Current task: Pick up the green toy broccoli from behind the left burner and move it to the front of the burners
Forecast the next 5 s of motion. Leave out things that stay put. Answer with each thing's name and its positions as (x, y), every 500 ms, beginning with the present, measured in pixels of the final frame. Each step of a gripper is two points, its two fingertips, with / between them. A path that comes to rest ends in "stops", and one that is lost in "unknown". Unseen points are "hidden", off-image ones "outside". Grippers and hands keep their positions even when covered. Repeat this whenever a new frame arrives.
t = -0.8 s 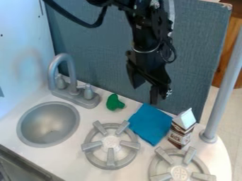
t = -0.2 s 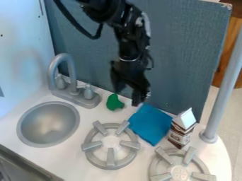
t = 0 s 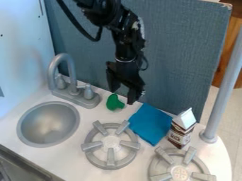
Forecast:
green toy broccoli: (115, 103) (115, 103) (115, 103) (115, 103) (115, 103) (115, 103) (115, 103) (115, 103) (115, 103) (115, 104) (119, 108)
black robot gripper: (113, 91)/(130, 104) (111, 92)/(125, 105) (104, 89)/(115, 101) (99, 89)/(111, 99) (97, 89)/(109, 98) (100, 90)/(112, 99) (105, 93)/(117, 102) (107, 97)/(119, 105) (110, 100)/(121, 108) (112, 101)/(121, 109) (116, 104)/(124, 111)

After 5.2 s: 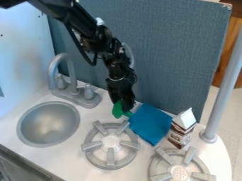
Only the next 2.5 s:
green toy broccoli: (121, 110) (127, 129) (144, 146) (137, 150) (131, 154) (131, 163)
black robot gripper: (117, 105)/(126, 111) (124, 124)/(132, 131) (143, 141)/(150, 149) (137, 146)/(144, 154) (131, 151)/(138, 159) (131, 160)/(139, 168)

